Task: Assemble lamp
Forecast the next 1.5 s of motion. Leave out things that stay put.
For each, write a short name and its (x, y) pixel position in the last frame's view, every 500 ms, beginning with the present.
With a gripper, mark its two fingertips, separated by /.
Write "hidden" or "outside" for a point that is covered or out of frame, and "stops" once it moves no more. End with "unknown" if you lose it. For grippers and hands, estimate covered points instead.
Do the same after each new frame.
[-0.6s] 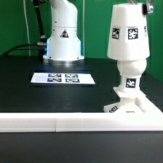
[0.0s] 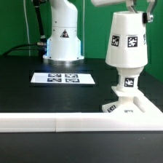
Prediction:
white lamp shade: (127, 41) (130, 54) (129, 63) (124, 71)
white lamp base: (127, 105) (126, 105) (126, 105) (122, 105)
gripper: (142, 23)/(144, 23) (149, 38)/(151, 38) (146, 48)/(148, 48) (140, 49)/(146, 49)

